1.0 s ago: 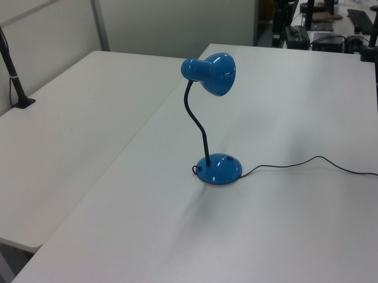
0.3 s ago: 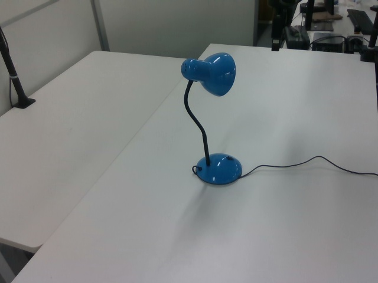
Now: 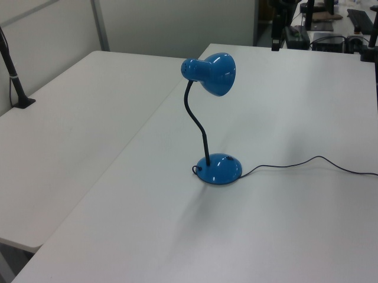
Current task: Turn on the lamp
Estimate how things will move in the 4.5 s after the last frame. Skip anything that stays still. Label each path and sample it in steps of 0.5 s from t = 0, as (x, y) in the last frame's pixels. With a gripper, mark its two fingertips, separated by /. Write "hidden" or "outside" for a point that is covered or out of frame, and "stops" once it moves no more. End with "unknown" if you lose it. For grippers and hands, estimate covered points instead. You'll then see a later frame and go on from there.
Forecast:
gripper: (278, 40)/(275, 50) (277, 46)/(280, 57) (279, 80)/(284, 86) (263, 120)/(263, 120) (243, 138)/(243, 138) (233, 150)/(233, 150) (229, 155)/(229, 155) (228, 157)/(228, 157) (228, 158)/(227, 158) (261, 138)/(261, 138)

